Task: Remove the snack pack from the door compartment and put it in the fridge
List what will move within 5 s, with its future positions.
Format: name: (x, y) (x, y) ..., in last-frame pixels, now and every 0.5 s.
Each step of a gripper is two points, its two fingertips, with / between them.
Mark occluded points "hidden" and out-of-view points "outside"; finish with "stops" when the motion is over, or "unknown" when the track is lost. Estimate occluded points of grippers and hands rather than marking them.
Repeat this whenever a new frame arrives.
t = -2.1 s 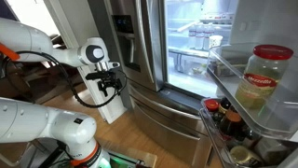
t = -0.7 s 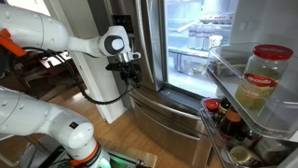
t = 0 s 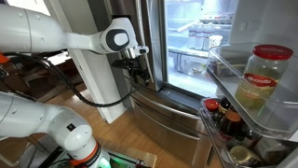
gripper: (148, 86)/(138, 84) (158, 84)/(148, 81) (167, 78)/(156, 75) (196, 60)/(182, 59) (196, 58)/(183, 57) (214, 51)/(200, 47) (231, 49)/(217, 44) (239, 53)/(225, 47) (241, 59)/(227, 52) (241, 62)/(228, 54) (242, 64)/(230, 56)

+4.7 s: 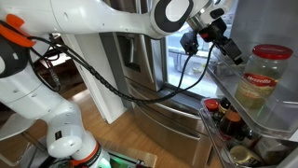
snack pack: (229, 70) (229, 70) (229, 70) (230, 70) (231, 68) (235, 62) (236, 61) (243, 50) (236, 39) (211, 32) (188, 33)
gripper: (240, 63)/(228, 55) (245, 66)/(232, 58) (243, 72)/(231, 64) (239, 68)/(234, 64) (238, 64)/(238, 64) (246, 55)/(246, 55) (246, 55)/(245, 55) (252, 41)/(252, 41) (239, 27)/(238, 28) (211, 23)/(211, 23) (186, 25)/(185, 25)

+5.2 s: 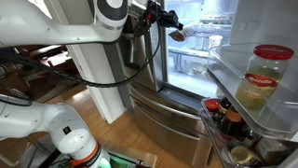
snack pack: (182, 34) (183, 34) (177, 49) (184, 65) (195, 70) (197, 71) (199, 73) (199, 74) (199, 77) (198, 81) (197, 83)
gripper: (182, 27)/(182, 27) (183, 27)/(183, 27) (178, 44)/(178, 44) (185, 60)/(185, 60) (195, 66)/(195, 66) (196, 66)/(196, 66) (199, 71)/(199, 71) (197, 71)/(197, 71) (199, 71)/(199, 71) (201, 69)/(200, 65) (200, 69)/(198, 59)

